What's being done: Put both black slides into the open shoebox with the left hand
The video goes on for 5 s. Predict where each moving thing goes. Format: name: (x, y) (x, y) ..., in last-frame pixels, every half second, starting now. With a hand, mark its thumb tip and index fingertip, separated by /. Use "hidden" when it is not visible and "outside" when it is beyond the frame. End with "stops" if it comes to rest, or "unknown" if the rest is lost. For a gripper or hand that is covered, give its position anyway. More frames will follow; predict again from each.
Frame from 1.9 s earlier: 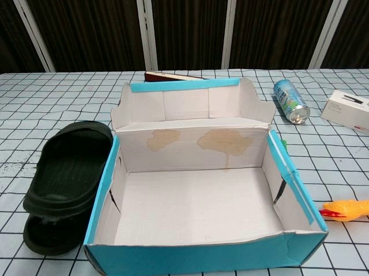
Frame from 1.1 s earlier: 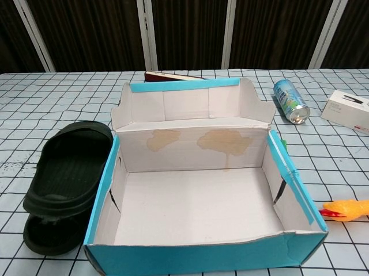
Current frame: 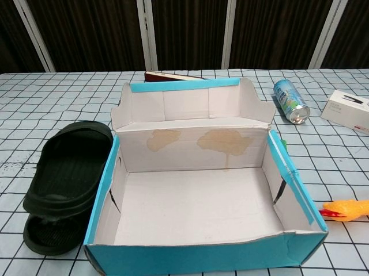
robot hand with orange thumb: outside (0, 89)/(36, 75) (17, 100)/(51, 86) (42, 114)/(72, 100) (64, 125)/(88, 109) (70, 129)/(92, 112) (76, 134)/(96, 116) (76, 137)/(95, 121) (80, 134)/(96, 119) (78, 135)/(93, 121) (78, 138)/(90, 123)

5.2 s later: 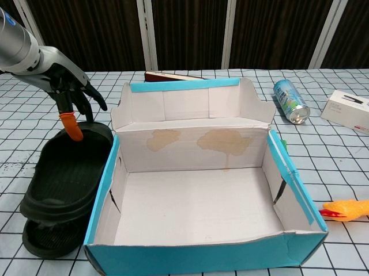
black slide sandal: (67, 172) (68, 170) (66, 154) (50, 111) (57, 40) (109, 23) (172, 50) (178, 64) (183, 85) (190, 98) (199, 108)
robot hand with orange thumb: (80, 139)/(91, 123) (81, 134)/(89, 121) (72, 119)/(79, 107) (56, 71)/(65, 54) outside outside (154, 43)/(191, 14) (167, 63)/(208, 43) (180, 85)/(217, 72) (191, 98)/(224, 87) (203, 108)/(235, 96)

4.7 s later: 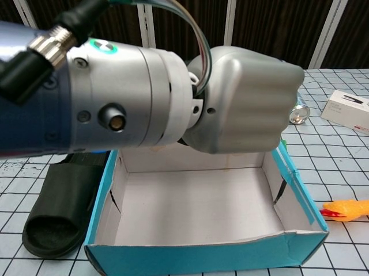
black slide sandal: (193, 101) (203, 113) (207, 117) (203, 125) (200, 130) (201, 121) (197, 115) (195, 122) (194, 131) (189, 139) (180, 145)
robot hand with orange thumb: (196, 101)/(228, 89) (208, 113)/(240, 101) (212, 117)/(243, 106) (209, 125)/(239, 114) (205, 130)/(235, 119) (207, 122)/(237, 110) (204, 116)/(234, 105) (201, 123)/(231, 112) (199, 132)/(229, 121) (194, 141)/(224, 129) (187, 145)/(217, 134)

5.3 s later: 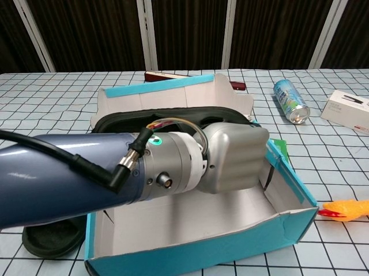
black slide sandal: (174, 147) (174, 150) (172, 156) (173, 157) (177, 150) (176, 139) (175, 142) (177, 148) (176, 150) (176, 154) (176, 154)
robot hand with orange thumb: (182, 147)/(212, 135) (183, 150)/(213, 137) (182, 154)/(221, 141) (182, 153)/(243, 137) (184, 145)/(260, 119) (182, 133)/(271, 107) (181, 137)/(269, 120) (183, 144)/(271, 128) (179, 139)/(271, 115) (153, 127)/(236, 94) (91, 119)/(143, 80)

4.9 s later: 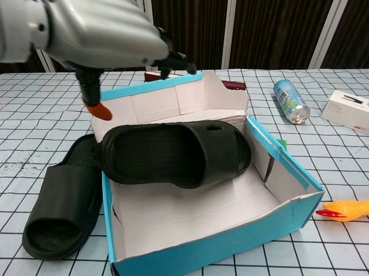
black slide sandal: (176, 154) (176, 154) (176, 154) (176, 154) (180, 152) (186, 150) (191, 149) stops
turquoise shoebox: (193, 177) (193, 177) (193, 177) (193, 177) (196, 176) (199, 173) stops
robot hand with orange thumb: (110, 117)/(164, 78) (15, 126)/(58, 87) (10, 166)/(30, 126) (36, 170)/(64, 135) (60, 162)/(89, 130) (76, 150)/(101, 119) (86, 144)/(110, 113) (23, 151)/(60, 116) (1, 180)/(25, 134) (15, 208)/(40, 152) (28, 220)/(54, 157)

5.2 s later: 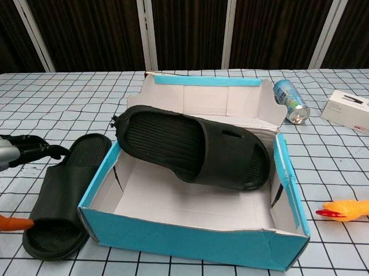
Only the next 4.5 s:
black slide sandal: (68, 197) (68, 197) (68, 197) (68, 196) (65, 190) (53, 143) (53, 74) (121, 44) (178, 104) (216, 140)
robot hand with orange thumb: (32, 224)/(59, 158) (36, 224)/(67, 160) (40, 228)/(73, 163) (42, 224)/(74, 162) (35, 213)/(76, 159) (17, 165)/(63, 114) (5, 95)/(60, 49) (38, 52)/(129, 38) (109, 105)/(174, 96) (146, 141)/(207, 141)

